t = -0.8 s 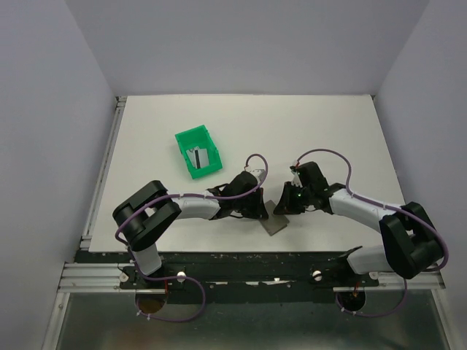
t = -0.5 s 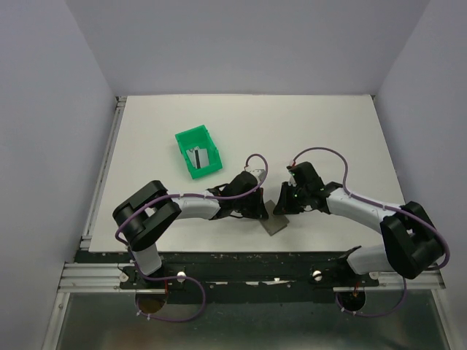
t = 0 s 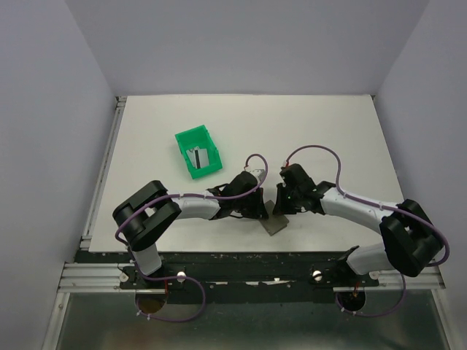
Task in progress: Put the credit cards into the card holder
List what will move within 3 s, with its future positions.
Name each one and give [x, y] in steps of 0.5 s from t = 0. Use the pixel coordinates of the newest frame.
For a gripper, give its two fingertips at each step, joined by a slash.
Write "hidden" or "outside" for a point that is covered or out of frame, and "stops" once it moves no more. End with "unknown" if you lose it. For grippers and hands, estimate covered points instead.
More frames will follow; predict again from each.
robot's left gripper: [268, 216]/[268, 216] [268, 216]/[268, 216] [268, 216]/[268, 216] [269, 208]/[269, 208] [225, 173]/[228, 173] [174, 202]/[199, 196] [164, 205]/[189, 197]
robot's right gripper: [274, 213]/[275, 213] [274, 213]/[274, 213] [274, 213]/[274, 213] [274, 196]/[279, 196] [287, 200]/[302, 200] [293, 198]/[314, 202] [295, 200]/[315, 205]

